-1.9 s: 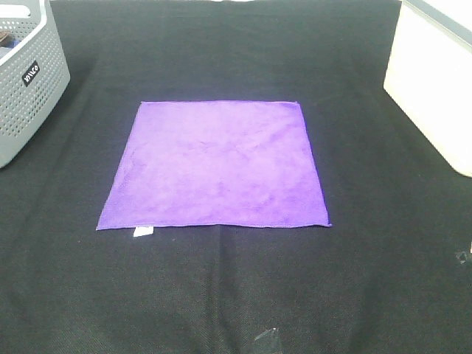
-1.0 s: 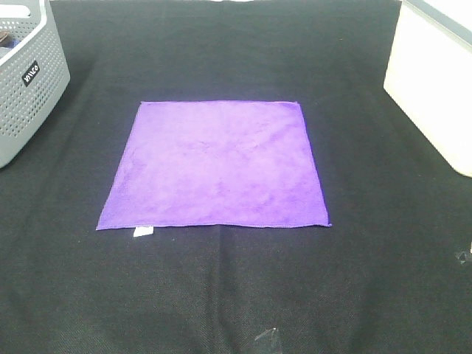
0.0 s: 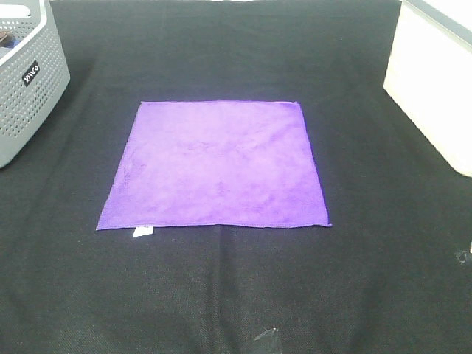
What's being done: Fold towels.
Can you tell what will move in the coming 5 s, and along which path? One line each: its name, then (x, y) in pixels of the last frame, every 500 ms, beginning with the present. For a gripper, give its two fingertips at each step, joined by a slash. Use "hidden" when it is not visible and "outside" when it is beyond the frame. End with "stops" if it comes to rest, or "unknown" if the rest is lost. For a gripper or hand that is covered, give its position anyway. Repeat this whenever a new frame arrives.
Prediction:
left gripper: outside outside outside outside outside outside outside (67, 159)/(19, 179) (90, 180)/(45, 201) (108, 192)/(68, 209) (118, 194)/(80, 210)
right gripper: outside outside outside outside outside outside outside (354, 141)/(401, 175) (343, 173)/(387, 203) (340, 192)/(382, 218) (323, 189)/(364, 215)

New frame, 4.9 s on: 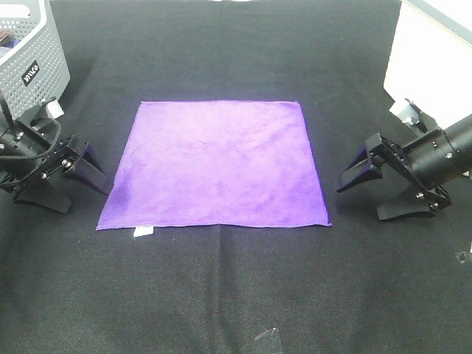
purple towel: (216, 167) (216, 167) (219, 165) (218, 165) (215, 167) (212, 167) (213, 157) (213, 148) (213, 143) (212, 147) (212, 149)
left gripper: (108, 192)/(69, 209) (145, 199)/(109, 211) (150, 212)/(136, 216) (145, 213)/(139, 215) (133, 207)/(127, 209) (124, 197)/(118, 200) (146, 142)/(141, 145) (151, 127)/(147, 130) (152, 123)/(147, 126) (154, 127)/(147, 130) (160, 133)/(133, 137)
right gripper: (338, 190)/(379, 217) (286, 189)/(325, 211) (287, 206)/(305, 214) (290, 206)/(298, 208) (295, 194)/(302, 196) (298, 178)/(304, 180) (285, 128)/(290, 129) (280, 114)/(284, 116) (280, 113)/(285, 114) (278, 120)/(288, 122) (279, 127)/(304, 128)

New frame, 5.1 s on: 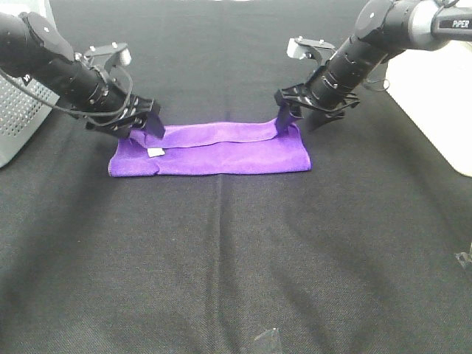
purple towel: (212, 149) (212, 149) (212, 149) (213, 149) (214, 149) (228, 149) (214, 143) (221, 145) (229, 148) (235, 147) (238, 147)
left gripper: (162, 136)/(129, 139) (122, 136)/(81, 137) (120, 143)/(86, 154) (132, 145)/(100, 160) (163, 146)/(132, 154) (174, 148)/(165, 151) (145, 125)/(139, 128) (183, 125)/(177, 129) (221, 125)/(215, 129) (265, 124)/(243, 125) (259, 109)/(228, 106)
right gripper: (280, 131)/(308, 130) (295, 114)/(330, 114) (299, 124)/(334, 124) (299, 125)/(334, 125) (299, 125)/(334, 125) (299, 125)/(334, 125) (299, 125)/(334, 125) (305, 104)/(341, 104) (310, 83)/(347, 83) (318, 45)/(358, 46) (323, 21)/(365, 24)

